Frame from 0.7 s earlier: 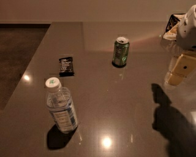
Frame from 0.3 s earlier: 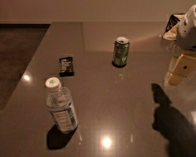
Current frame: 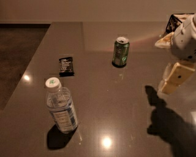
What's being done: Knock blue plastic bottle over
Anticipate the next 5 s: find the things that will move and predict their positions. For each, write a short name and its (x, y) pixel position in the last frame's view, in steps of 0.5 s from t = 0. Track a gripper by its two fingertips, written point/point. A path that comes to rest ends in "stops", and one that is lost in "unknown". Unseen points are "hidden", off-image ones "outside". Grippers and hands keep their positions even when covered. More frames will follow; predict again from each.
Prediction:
clear plastic bottle with blue label: (62, 106) (62, 106) (62, 106) (62, 106) (62, 106) (62, 106) (62, 106) (62, 106) (61, 105) (64, 101) (86, 85)
robot gripper: (155, 45)/(160, 95) (142, 53)/(146, 105) (130, 59)/(132, 114) (118, 65)/(118, 121) (107, 70)/(106, 127) (93, 73)/(91, 132) (80, 76)/(78, 137) (70, 80)/(68, 134) (64, 86)/(60, 125) (64, 88)/(59, 114) (86, 70)/(81, 98)

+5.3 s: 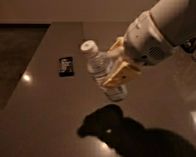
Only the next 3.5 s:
clear plastic bottle with blue label: (105, 72) (127, 70) (143, 73) (149, 81) (152, 89) (151, 94) (150, 102) (149, 109)
robot gripper: (105, 56)/(100, 85) (125, 55)/(122, 81) (139, 60)/(138, 82) (145, 70)/(145, 90) (148, 79)/(151, 99) (148, 85)/(152, 104) (148, 87)/(154, 114) (147, 86)/(155, 122)

